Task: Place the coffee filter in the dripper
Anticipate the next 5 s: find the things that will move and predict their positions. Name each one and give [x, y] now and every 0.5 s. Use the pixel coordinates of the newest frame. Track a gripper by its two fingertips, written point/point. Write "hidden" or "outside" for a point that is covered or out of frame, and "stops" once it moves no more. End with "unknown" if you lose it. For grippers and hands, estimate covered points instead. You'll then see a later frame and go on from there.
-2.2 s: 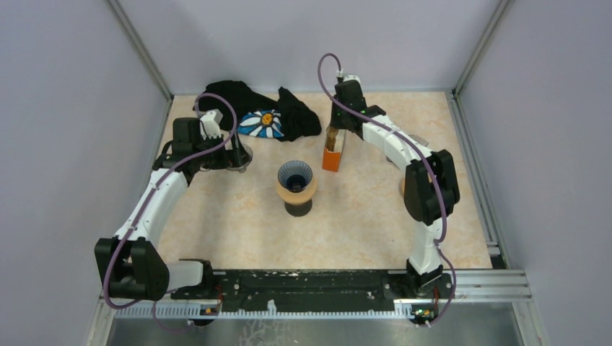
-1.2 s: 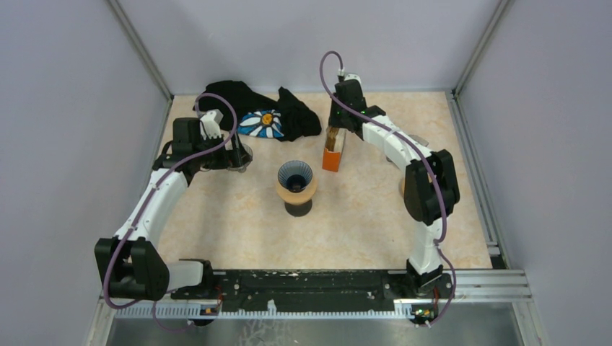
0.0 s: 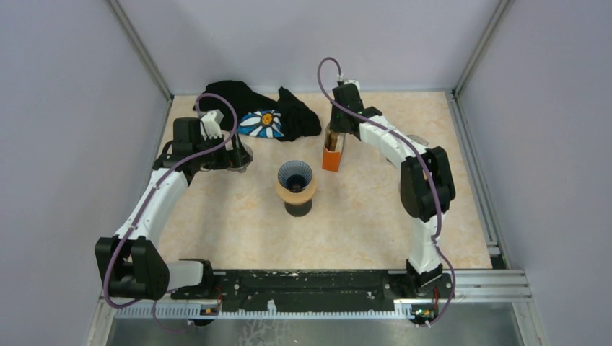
brown paper coffee filter: [333, 141] [333, 141] [333, 141] [333, 141] [333, 141] [334, 138] [335, 130] [331, 131] [323, 146] [312, 157] [302, 163]
robot's left gripper: [229, 160]/[251, 158] [229, 160]/[251, 158] [229, 160]/[252, 158] [230, 160]/[252, 158] [230, 160]/[252, 158] [231, 160]/[252, 158] [235, 157]/[255, 157] [247, 149]/[264, 155] [269, 148]/[282, 161] [283, 142]/[287, 158] [286, 148]/[287, 158]
robot's right gripper: [333, 126]/[334, 127] [334, 122]/[334, 122] [329, 118]/[336, 118] [323, 114]/[335, 113] [331, 119]/[333, 119] [332, 113]/[333, 113] [336, 104]/[336, 104] [333, 111]/[333, 111] [323, 130]/[323, 130] [313, 138]/[313, 138] [296, 150]/[297, 150]

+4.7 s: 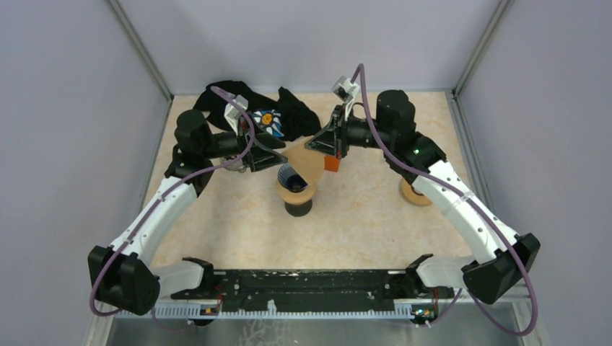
brown paper coffee filter: [306, 160] [298, 166] [291, 175] [290, 173] [289, 173] [287, 173] [287, 174] [288, 174] [288, 175] [282, 172] [280, 170]
robot's left gripper: [286, 145]/[287, 159] [287, 154]/[286, 161] [287, 159]/[286, 160] [286, 163]/[286, 163] [284, 164]/[284, 164] [282, 162]/[282, 162] [282, 162]/[282, 162] [282, 162]/[282, 162] [282, 164]/[282, 164] [277, 164]/[277, 164] [273, 161]/[273, 161]
robot's right gripper: [305, 144]/[305, 144] [294, 149]/[294, 149] [289, 153]/[289, 153] [294, 149]/[297, 143] [310, 146]/[316, 137] [309, 157]/[313, 148] [305, 160]/[309, 151] [301, 163]/[305, 154] [294, 167]/[297, 158] [293, 168]/[295, 161] [291, 167]/[292, 161]

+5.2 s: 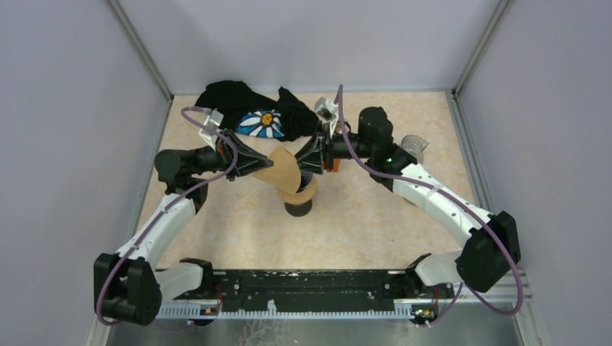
brown paper coffee filter: [280, 170] [281, 170] [296, 163] [314, 157] [325, 152] [317, 151] [304, 155] [302, 157] stops
robot's left gripper: [273, 161]/[273, 161] [273, 160]/[273, 161] [268, 143]/[272, 153] [267, 142]/[280, 148] [280, 150]/[295, 154] [296, 150]/[311, 151] [310, 149]/[326, 150] [304, 149]/[320, 147] [301, 155]/[317, 154] [300, 155]/[317, 154] [303, 154]/[303, 154]
robot's right gripper: [290, 166]/[291, 160] [290, 166]/[290, 166] [303, 163]/[304, 163] [322, 155]/[322, 155] [333, 150]/[333, 150] [339, 145]/[340, 145] [332, 146]/[332, 146] [330, 145]/[330, 145] [325, 145]/[326, 144] stops

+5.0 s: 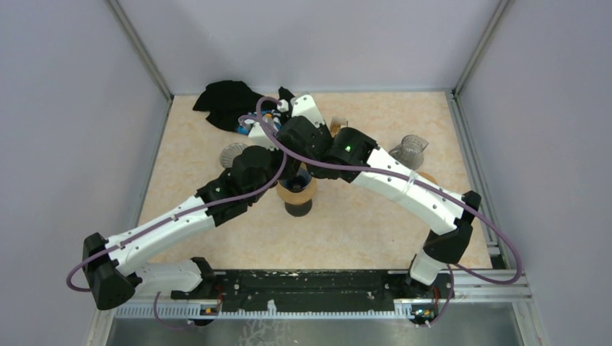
robot's left gripper: [303, 154]/[303, 154] [293, 156]/[293, 156] [285, 159]/[285, 159] [284, 156]/[284, 156] [290, 153]/[290, 153] [292, 152]/[292, 152] [288, 157]/[288, 157] [288, 161]/[288, 161] [282, 171]/[283, 171] [277, 173]/[282, 173] [277, 170]/[281, 170]
robot's right gripper: [321, 146]/[321, 146] [321, 148]/[321, 148] [318, 151]/[319, 150] [318, 151]/[322, 148] [313, 159]/[322, 155] [308, 161]/[317, 157] [316, 161]/[316, 161] [319, 156]/[319, 155] [313, 168]/[314, 168] [309, 175]/[310, 175] [309, 176]/[309, 176]

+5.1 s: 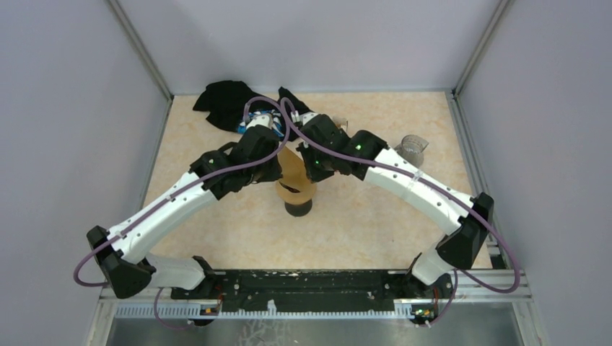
robot's left gripper: [277, 169]/[280, 169] [279, 170]/[281, 170] [276, 169]/[287, 169] [273, 170]/[291, 170] [271, 176]/[289, 176] [273, 176]/[291, 176] [273, 177]/[291, 178] [269, 172]/[289, 172] [272, 178]/[286, 178] stops
robot's right gripper: [308, 175]/[309, 175] [309, 173]/[311, 173] [308, 173]/[313, 171] [306, 175]/[313, 171] [307, 177]/[314, 174] [304, 178]/[314, 173] [306, 173]/[319, 167] [306, 171]/[319, 165] [306, 173]/[319, 167] stops

